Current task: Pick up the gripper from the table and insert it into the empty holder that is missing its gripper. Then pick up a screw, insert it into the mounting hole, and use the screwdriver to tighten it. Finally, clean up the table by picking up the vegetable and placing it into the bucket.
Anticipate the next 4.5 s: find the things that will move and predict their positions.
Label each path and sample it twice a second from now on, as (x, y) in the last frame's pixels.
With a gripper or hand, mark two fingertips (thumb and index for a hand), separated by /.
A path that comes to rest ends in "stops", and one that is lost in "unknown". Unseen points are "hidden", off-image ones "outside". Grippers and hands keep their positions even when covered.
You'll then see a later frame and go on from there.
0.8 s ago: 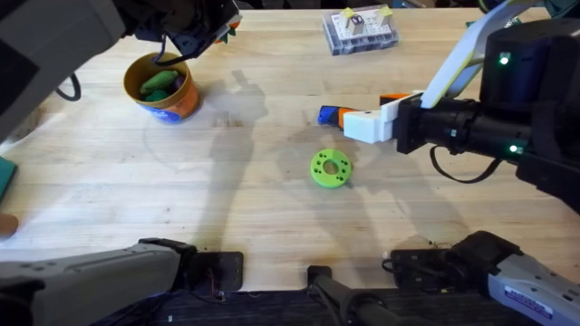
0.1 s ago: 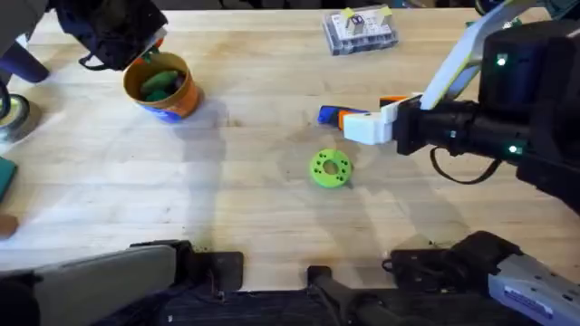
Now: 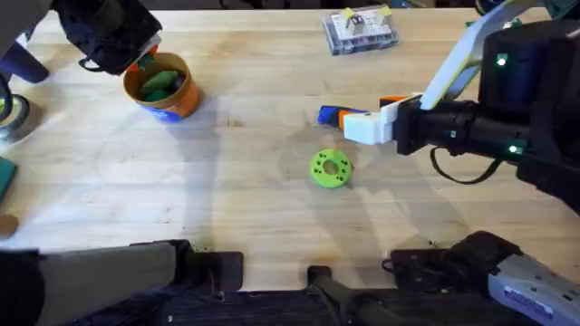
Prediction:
green toy asparagus bundle: (142, 57) (162, 73) (170, 77) stops
blue electric screwdriver: (366, 120) (366, 120) (366, 120) (366, 120) (366, 120) (366, 120) (367, 119) (367, 118) (374, 149) (382, 197)
human hand: outside outside outside outside outside outside outside outside (365, 137)/(382, 135) (364, 184)/(388, 177)
robot's left gripper: (145, 55)/(145, 55) (162, 83)/(167, 79) (140, 90)/(177, 62) (171, 76)/(226, 69) (181, 85)/(236, 84) stops

